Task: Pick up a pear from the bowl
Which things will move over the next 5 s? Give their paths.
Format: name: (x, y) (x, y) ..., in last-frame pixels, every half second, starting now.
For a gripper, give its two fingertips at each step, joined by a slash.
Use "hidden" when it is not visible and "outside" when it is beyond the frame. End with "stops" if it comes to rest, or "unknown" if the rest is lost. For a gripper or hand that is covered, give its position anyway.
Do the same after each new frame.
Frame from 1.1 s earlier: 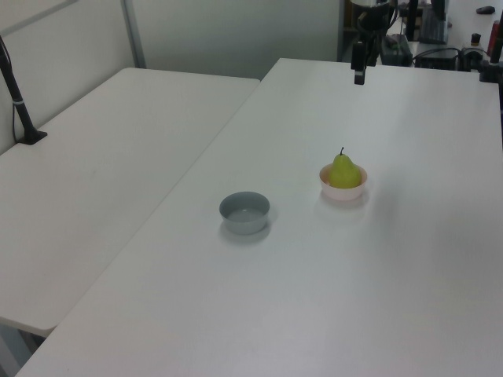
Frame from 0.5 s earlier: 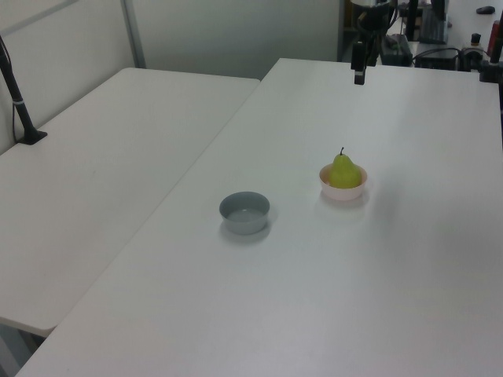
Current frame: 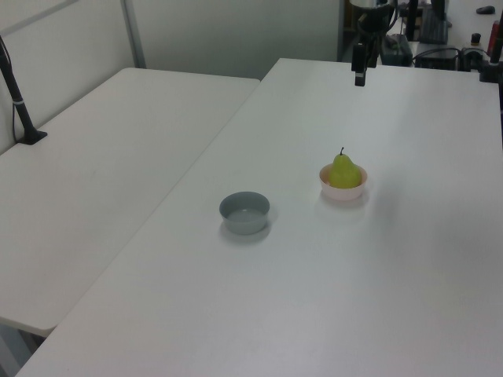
green pear: (344, 174) (344, 174) (344, 174) (344, 174) (344, 174) (344, 174) (344, 173) (341, 162) (349, 128) (347, 105) (331, 121)
gripper: (371, 69)/(360, 86) (371, 96)/(363, 115) (353, 135)/(351, 155) (348, 157)/(347, 177) (343, 163)/(342, 182) (343, 169)/(342, 185) (342, 169)/(342, 184) (339, 155)/(339, 169) (348, 121)/(346, 134) (350, 98)/(345, 110) (330, 118)/(323, 129)

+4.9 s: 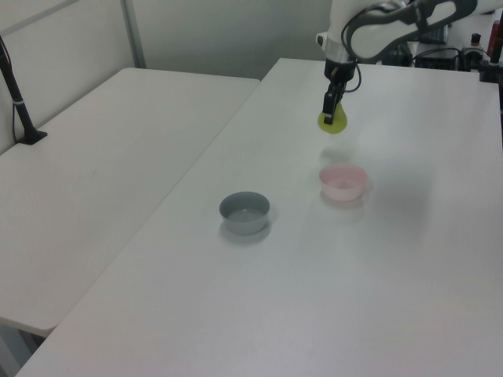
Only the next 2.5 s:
green pear: (332, 118) (325, 132) (337, 135) stops
gripper: (335, 112)/(329, 123) (328, 124)/(320, 135) (339, 128)/(332, 140) (344, 124)/(334, 140) (346, 99)/(333, 115) (364, 78)/(353, 97)

